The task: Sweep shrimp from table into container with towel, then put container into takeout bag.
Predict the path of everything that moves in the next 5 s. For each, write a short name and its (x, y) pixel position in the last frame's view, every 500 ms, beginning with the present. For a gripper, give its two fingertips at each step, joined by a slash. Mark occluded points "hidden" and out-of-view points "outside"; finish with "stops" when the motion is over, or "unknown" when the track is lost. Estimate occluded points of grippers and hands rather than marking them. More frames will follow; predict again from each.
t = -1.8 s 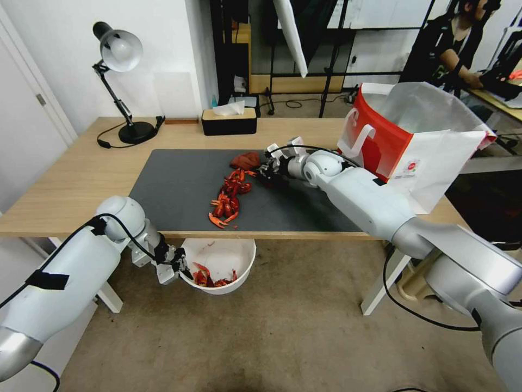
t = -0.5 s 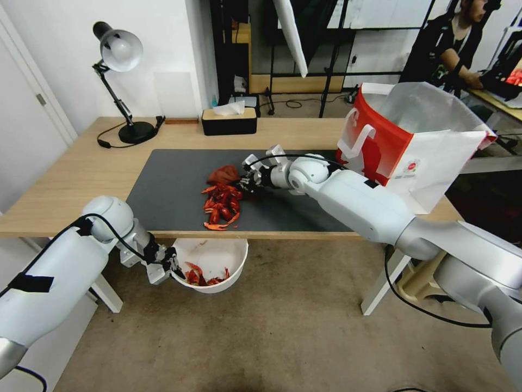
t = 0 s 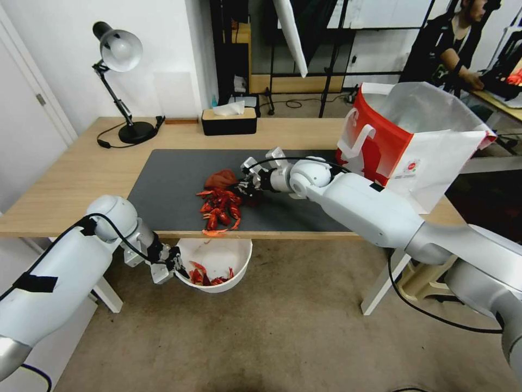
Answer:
reddish-brown towel: (231, 186) (230, 189) (228, 194) (228, 198) (225, 203) (227, 209) (228, 215) (229, 215) (226, 191) (223, 167) (211, 173)
pile of red shrimp: (221, 209) (220, 211) (219, 215) (218, 221) (217, 235) (217, 243) (217, 252) (217, 258) (216, 260) (214, 262) (211, 266)
robot's right gripper: (233, 184)/(232, 186) (234, 187)/(232, 189) (232, 192)/(230, 193) (231, 195)/(230, 197) (228, 200)/(226, 201) (230, 207)/(228, 209) (232, 213)/(230, 215) (232, 215)/(230, 217) (230, 195)/(228, 197) (226, 161)/(224, 162) (211, 167)/(209, 168)

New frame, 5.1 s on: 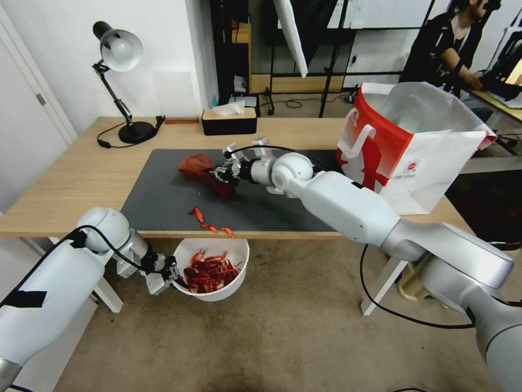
white plastic container: (210, 265) (211, 266) (212, 264) (214, 262) (214, 262) (217, 261) (219, 263) (221, 266) (226, 270) (238, 271) (243, 272)
reddish-brown towel: (208, 174) (209, 184) (212, 191) (212, 198) (211, 210) (216, 228) (216, 235) (213, 239) (250, 197) (304, 186) (327, 194)
pile of red shrimp: (210, 267) (211, 268) (212, 266) (214, 264) (214, 264) (218, 267) (220, 271) (221, 274) (226, 278) (236, 280) (241, 281)
robot's left gripper: (185, 287)/(185, 287) (186, 287)/(186, 287) (187, 285)/(187, 285) (190, 283)/(189, 283) (189, 282)/(189, 283) (193, 282)/(192, 282) (196, 283)/(196, 283) (195, 287)/(195, 287) (198, 292)/(198, 292) (208, 292)/(208, 292) (216, 292)/(216, 292)
robot's right gripper: (209, 168)/(207, 169) (210, 179)/(209, 180) (214, 187)/(212, 188) (212, 194)/(210, 195) (212, 207)/(210, 209) (218, 226)/(216, 229) (221, 240)/(220, 242) (216, 230)/(214, 232) (250, 176)/(248, 177) (311, 179)/(308, 180) (338, 188)/(335, 188)

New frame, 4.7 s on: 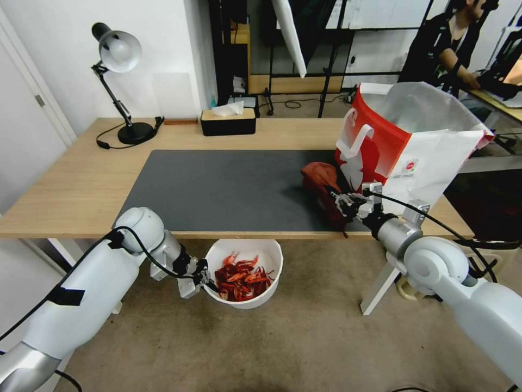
white plastic container: (244, 271) (242, 273) (240, 275) (241, 285) (245, 301) (242, 301) (237, 305) (235, 274) (233, 243) (240, 211) (258, 180)
pile of red shrimp: (241, 279) (240, 281) (239, 283) (240, 295) (244, 314) (242, 316) (238, 319) (236, 289) (235, 258) (241, 225) (259, 193)
robot's left gripper: (209, 292)/(209, 292) (215, 293)/(215, 294) (212, 294)/(212, 294) (212, 303)/(212, 303) (214, 323)/(214, 323) (212, 324)/(212, 324) (206, 328)/(206, 328) (196, 307)/(196, 307) (197, 279)/(197, 279) (207, 238)/(207, 238) (219, 225)/(219, 225)
robot's right gripper: (315, 181)/(312, 182) (339, 191)/(337, 191) (341, 188)/(327, 188) (351, 179)/(322, 182) (364, 178)/(330, 183) (370, 188)/(334, 196) (382, 222)/(344, 228) (376, 236)/(338, 242) (370, 236)/(333, 242) (367, 230)/(330, 235) (367, 228)/(331, 233)

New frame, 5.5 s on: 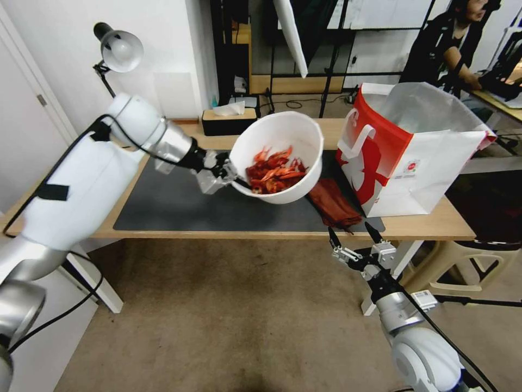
white plastic container: (276, 158) (307, 134) (327, 119) (348, 110) (376, 93) (405, 77) (427, 64) (423, 60) (412, 79) (409, 109) (406, 138)
pile of red shrimp: (276, 171) (306, 149) (324, 136) (342, 127) (365, 109) (391, 94) (412, 83) (411, 80) (402, 86) hidden hidden
robot's left gripper: (235, 202)/(235, 202) (275, 171)/(275, 171) (297, 157)/(297, 157) (311, 145)/(311, 145) (330, 127)/(330, 127) (356, 117)/(356, 117) (379, 106)/(379, 106) (379, 98)/(378, 99) (371, 115)/(371, 115) (385, 104)/(375, 116) (415, 67)/(392, 107)
robot's right gripper: (366, 225)/(331, 229) (368, 223)/(333, 227) (368, 224)/(333, 228) (367, 227)/(332, 232) (364, 226)/(329, 231) (363, 226)/(328, 230) (358, 226)/(323, 231) stops

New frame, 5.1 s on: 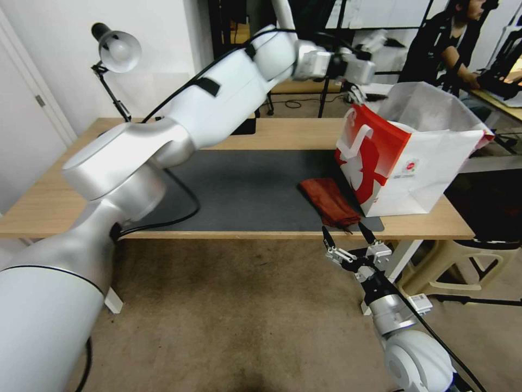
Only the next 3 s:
robot's left gripper: (401, 46)/(385, 95) (315, 38)/(348, 62) (275, 60)/(310, 74) (209, 90)/(245, 100) (141, 150)/(182, 154) (159, 206)/(199, 208) (161, 208)/(200, 210)
robot's right gripper: (360, 223)/(325, 228) (360, 223)/(325, 228) (361, 225)/(326, 229) (365, 222)/(328, 226) (373, 210)/(334, 213) stops

